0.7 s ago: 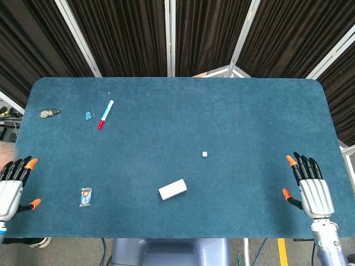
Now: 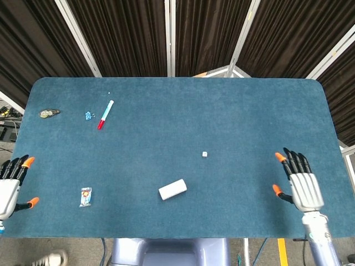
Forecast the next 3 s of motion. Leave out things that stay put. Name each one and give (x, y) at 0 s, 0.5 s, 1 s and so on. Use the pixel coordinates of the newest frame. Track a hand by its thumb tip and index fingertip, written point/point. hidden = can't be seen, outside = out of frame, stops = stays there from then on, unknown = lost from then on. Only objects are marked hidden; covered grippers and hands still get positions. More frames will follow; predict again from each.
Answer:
right robot hand: (273, 186)/(276, 154) (231, 171)/(229, 151) (212, 165)/(210, 145) (207, 161)/(206, 148) (205, 158)/(205, 150) (204, 157)/(203, 149) (210, 152)/(207, 140)

